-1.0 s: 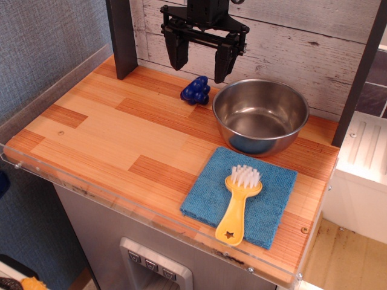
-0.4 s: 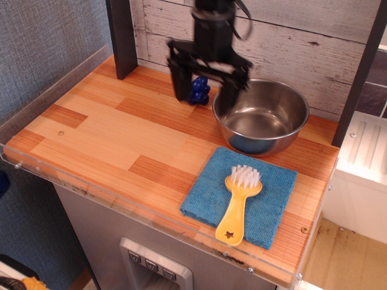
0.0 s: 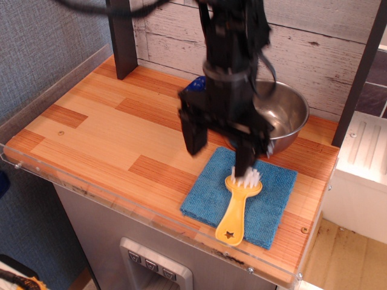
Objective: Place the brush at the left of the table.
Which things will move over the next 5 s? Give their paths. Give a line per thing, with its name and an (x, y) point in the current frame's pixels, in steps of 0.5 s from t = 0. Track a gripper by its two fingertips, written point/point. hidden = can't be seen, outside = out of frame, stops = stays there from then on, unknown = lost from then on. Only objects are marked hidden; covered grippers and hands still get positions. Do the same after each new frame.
yellow brush with white bristles: (238, 204) (239, 204) (241, 206) (242, 205) (239, 202) (233, 175) (197, 86) (138, 66) (127, 69) (136, 79) (142, 86)
black robot gripper: (194, 155)/(239, 176) (208, 181)/(254, 206) (221, 200)/(267, 227) (225, 203)/(258, 221) (227, 205)/(246, 216) (222, 177)/(241, 186) (186, 83)/(207, 91) (127, 67)/(143, 71) (117, 71)/(131, 74) (120, 78)/(139, 82) (116, 82)/(143, 89)

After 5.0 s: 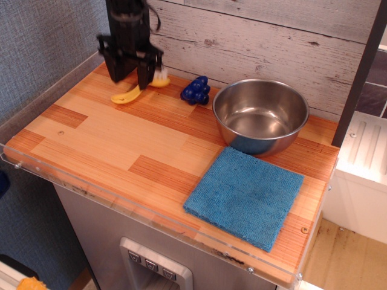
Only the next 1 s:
black robot gripper: (116, 82)/(143, 89) (115, 60)/(152, 69) (128, 64)/(168, 76)

